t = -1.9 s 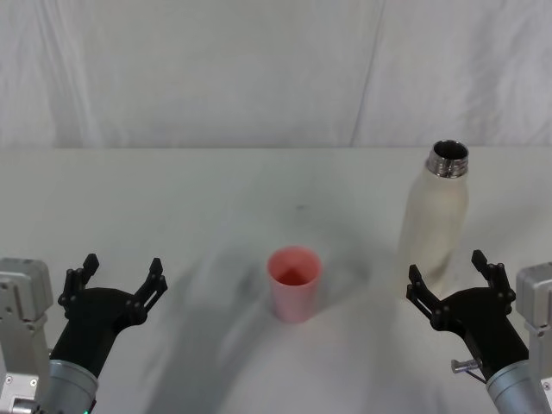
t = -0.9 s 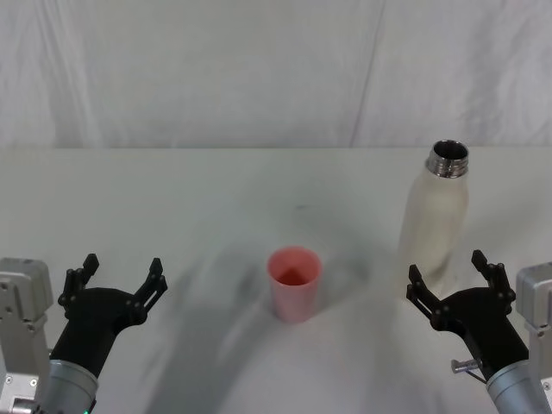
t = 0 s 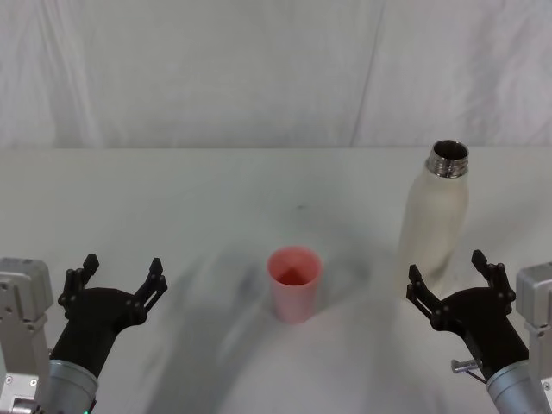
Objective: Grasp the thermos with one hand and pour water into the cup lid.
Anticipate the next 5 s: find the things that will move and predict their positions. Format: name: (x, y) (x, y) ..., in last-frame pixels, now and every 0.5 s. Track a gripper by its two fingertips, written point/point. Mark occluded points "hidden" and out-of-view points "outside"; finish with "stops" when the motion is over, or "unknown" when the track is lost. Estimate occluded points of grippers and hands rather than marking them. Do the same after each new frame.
robot's right gripper: (413, 263)/(473, 251) (409, 260)/(468, 249) (416, 264)/(473, 256) (422, 263)/(477, 255) (417, 263)/(470, 252) (414, 259)/(466, 249) (409, 254)/(461, 244) (405, 251)/(456, 240) (402, 242)/(452, 231) (398, 236)/(447, 226) (398, 236)/(446, 226)

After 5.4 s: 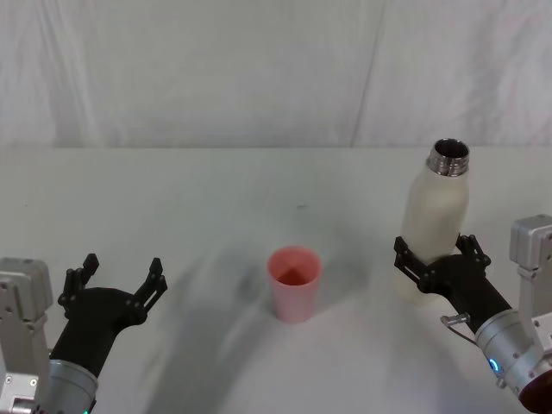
cream thermos with steel neck: (433, 221) (433, 221) (433, 221) (432, 218) (428, 213) (430, 207) (432, 208) (429, 216) (424, 227) (416, 231) (410, 230)
robot's right gripper: (399, 235)/(446, 226) (399, 235)/(446, 226) (399, 235)/(446, 225) (398, 233)/(445, 221) (397, 234)/(446, 214) (409, 229)/(458, 199) (422, 233)/(467, 197) (425, 238)/(464, 198) (420, 246)/(454, 204) (412, 248)/(441, 205) (406, 243)/(432, 200)

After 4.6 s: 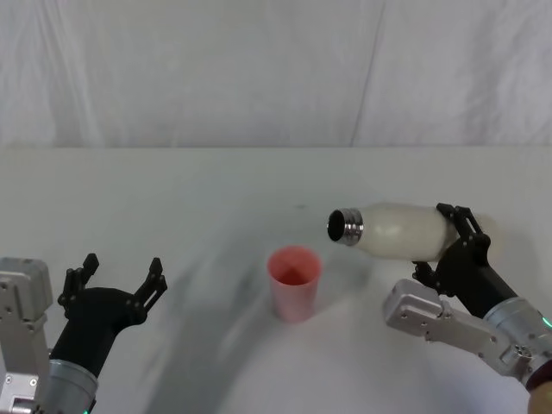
cream thermos with steel neck: (414, 232) (409, 229) (407, 227) (408, 221) (406, 219) (405, 217) stops
robot's right gripper: (410, 247)/(439, 204) (405, 243)/(430, 199) (405, 239)/(427, 195) (405, 234)/(427, 190) (403, 232)/(424, 187) (402, 231)/(420, 186) (402, 228)/(419, 183) stops

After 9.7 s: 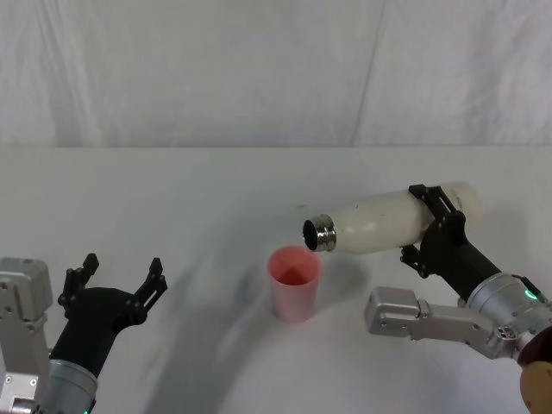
cream thermos with steel neck: (396, 219) (398, 211) (400, 204) (423, 194) (439, 186) (447, 188) (450, 191) (451, 194) (452, 199) (448, 202) (445, 206)
robot's right gripper: (394, 232)/(412, 186) (394, 230)/(418, 184) (399, 221)/(436, 177) (406, 213)/(452, 175) (415, 207)/(466, 177) (419, 208)/(471, 184) (417, 210)/(469, 191) (420, 212)/(470, 197) (417, 217)/(466, 204) (412, 218)/(460, 206) (409, 222)/(456, 211)

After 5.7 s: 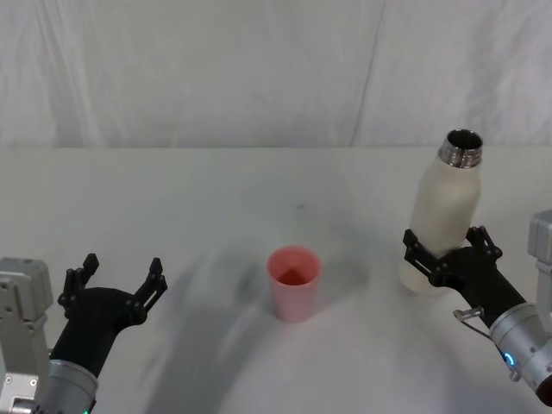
cream thermos with steel neck: (442, 213) (440, 214) (439, 214) (437, 215) (436, 216) (435, 217) (435, 217) (435, 217) (434, 218) (429, 221) (428, 222)
robot's right gripper: (408, 228)/(454, 217) (406, 228)/(453, 218) (406, 227)/(452, 217) (403, 229)/(448, 219) (402, 231)/(448, 221) (402, 232)/(448, 221) (401, 232)/(449, 220) (401, 232)/(449, 220) (400, 239)/(447, 227) (394, 253)/(440, 240) (395, 264)/(440, 249)

